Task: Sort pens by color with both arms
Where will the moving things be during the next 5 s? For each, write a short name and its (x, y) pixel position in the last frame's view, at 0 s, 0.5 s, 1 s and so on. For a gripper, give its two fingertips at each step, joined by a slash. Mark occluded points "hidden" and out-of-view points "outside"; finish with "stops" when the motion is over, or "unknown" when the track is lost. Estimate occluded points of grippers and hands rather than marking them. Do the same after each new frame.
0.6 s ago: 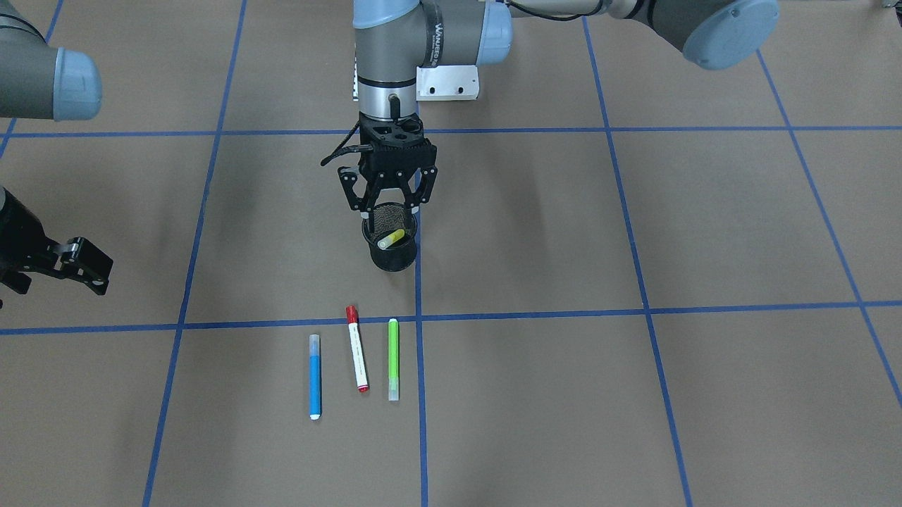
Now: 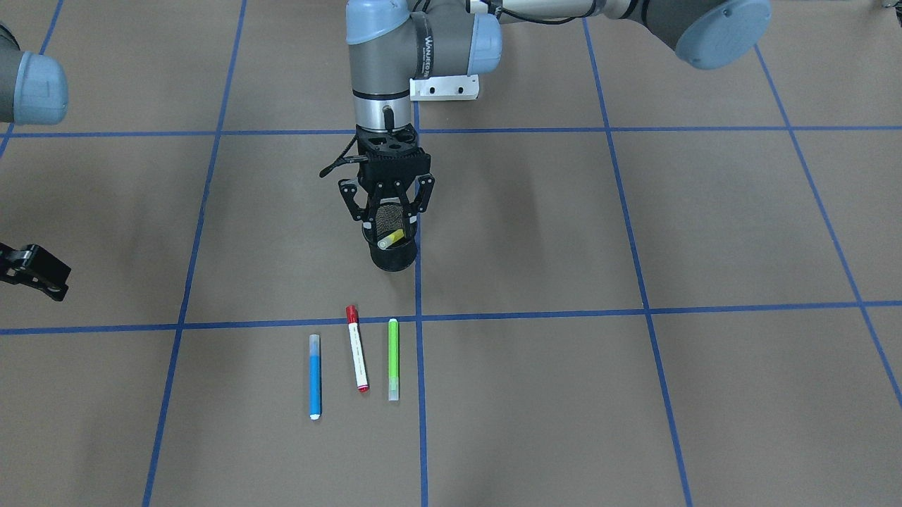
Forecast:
yellow highlighter pen: (390, 239) (390, 239) (390, 239) (390, 240) (384, 241) (380, 239) (376, 225) (376, 210) (387, 232) (396, 272) (403, 304)
robot's left gripper: (404, 237)/(374, 241) (401, 237)/(371, 241) (393, 236)/(370, 238) (394, 240)/(371, 243) (389, 242)/(373, 244) (385, 242)/(376, 243) (378, 230)/(369, 231) (381, 202)/(370, 202) (402, 226)/(396, 226) (430, 265)/(430, 265) (457, 275)/(441, 276)
robot's right gripper: (63, 295)/outside (45, 297)/outside stops

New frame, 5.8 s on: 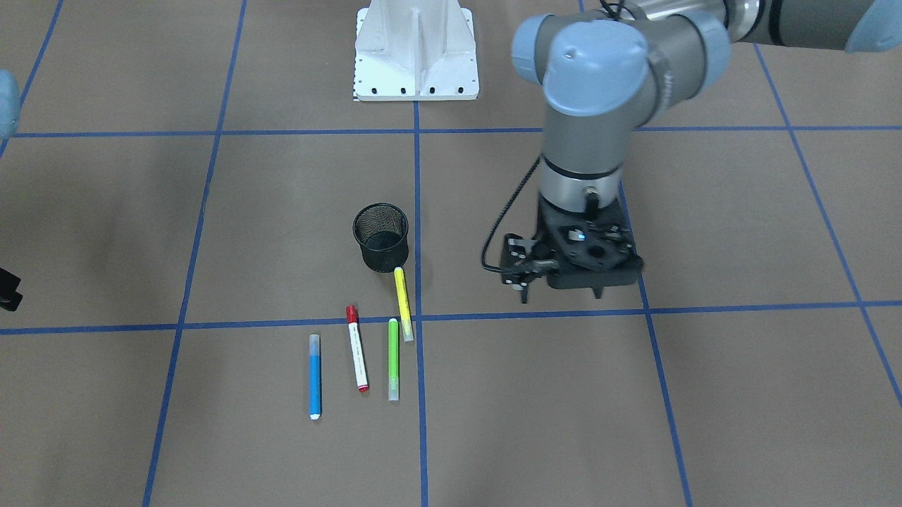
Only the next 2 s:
robot's left gripper: (677, 311)/(608, 313) (873, 334)/(797, 333) outside outside outside

